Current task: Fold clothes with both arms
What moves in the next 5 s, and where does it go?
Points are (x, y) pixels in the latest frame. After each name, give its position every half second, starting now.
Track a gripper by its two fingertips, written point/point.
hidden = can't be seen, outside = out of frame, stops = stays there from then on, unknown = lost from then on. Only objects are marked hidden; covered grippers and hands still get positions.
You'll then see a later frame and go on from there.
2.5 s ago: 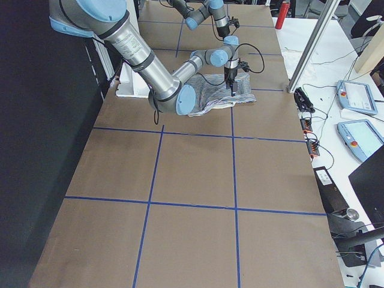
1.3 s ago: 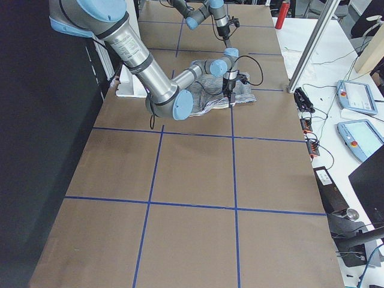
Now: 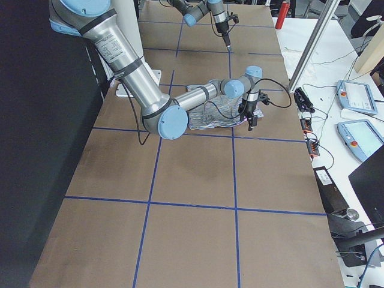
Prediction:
robot's left gripper: (228, 47)/(230, 51) (227, 47)/(229, 51) (228, 47)/(229, 51) (227, 47)/(229, 51) (227, 48)/(229, 52) (212, 58)/(216, 62) (197, 73)/(203, 78) (193, 81)/(200, 86) (189, 85)/(194, 90) (189, 86)/(194, 91) (192, 89)/(193, 90)
robot's right gripper: (243, 119)/(251, 127) (249, 102)/(256, 110) (248, 109)/(255, 117) (250, 117)/(257, 124) (264, 126)/(272, 134) (259, 117)/(266, 128) (248, 113)/(251, 126) (245, 112)/(248, 124) (245, 112)/(247, 125) (244, 114)/(246, 127) (243, 116)/(246, 130)

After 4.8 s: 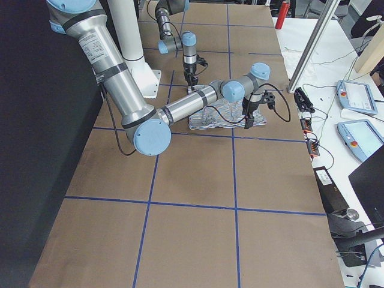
striped shirt: (224, 107) (222, 105) (219, 102) (217, 101) (216, 100) (215, 99) stops
robot's left gripper: (190, 88)/(193, 90) (192, 88)/(193, 89) (191, 81)/(191, 82) (190, 77)/(190, 77) stops
robot's right gripper: (243, 116)/(246, 129) (243, 117)/(245, 130) (237, 110)/(236, 123) (216, 95)/(211, 107) (198, 90)/(189, 99) (191, 95)/(180, 101) (193, 95)/(181, 101) (193, 97)/(181, 102) (192, 99)/(181, 104) (188, 102)/(185, 104) (188, 102)/(184, 104)

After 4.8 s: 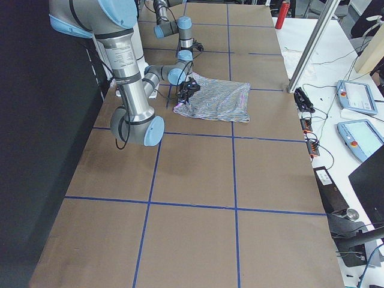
striped shirt: (213, 99) (213, 99) (213, 99) (212, 99) (212, 99) (212, 99) (212, 99) (212, 99) (212, 98) (204, 94) (203, 92)
robot's left gripper: (189, 75)/(189, 75) (189, 75)/(189, 75) (189, 75)/(189, 75) (189, 75)/(189, 75) (189, 75)/(189, 75) (189, 75)/(189, 75) (189, 75)/(189, 75) (189, 75)/(189, 76) (188, 75)/(188, 75) (180, 69)/(180, 70) (171, 64)/(171, 64)
robot's right gripper: (187, 103)/(185, 104) (190, 100)/(181, 104) (188, 100)/(177, 105) (187, 100)/(176, 105) (187, 100)/(177, 105) (187, 101)/(179, 104) (184, 102)/(182, 103) (184, 102)/(183, 102) (184, 99)/(184, 99) (180, 94)/(179, 94) (174, 91)/(173, 91)

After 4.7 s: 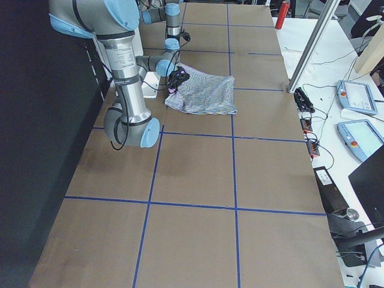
striped shirt: (202, 92) (203, 92) (205, 91) (210, 92) (216, 92) (221, 92) stops
robot's left gripper: (175, 66)/(175, 66) (171, 64)/(171, 64) (185, 63)/(186, 63) (215, 65)/(215, 65) (233, 61)/(238, 63) (231, 59)/(238, 61) (229, 49)/(235, 52) (229, 44)/(235, 47) stops
robot's right gripper: (177, 92)/(176, 92) (175, 91)/(174, 91) (183, 90)/(183, 90) (220, 88)/(220, 88) (246, 93)/(242, 98) (251, 90)/(245, 99) (244, 88)/(242, 97) (235, 93)/(237, 100) (233, 99)/(238, 105) (246, 109)/(254, 114) (254, 114)/(263, 120)

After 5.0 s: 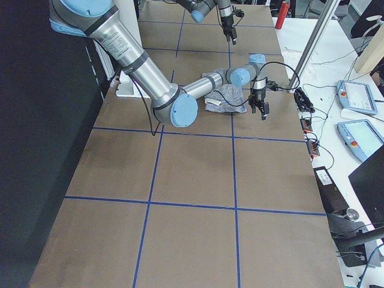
robot's left gripper: (229, 42)/(234, 45) (229, 28)/(232, 32) (229, 7)/(228, 13) outside/(219, 0) outside outside outside outside outside outside/(215, 1) outside/(214, 1)
robot's right gripper: (254, 114)/(263, 120) (255, 121)/(263, 132) (245, 148)/(251, 165) (231, 167)/(236, 188) (224, 170)/(228, 192) (223, 172)/(224, 194) (223, 176)/(223, 196) (223, 178)/(223, 198) (224, 180)/(224, 201) (225, 182)/(226, 203) (226, 181)/(227, 201)

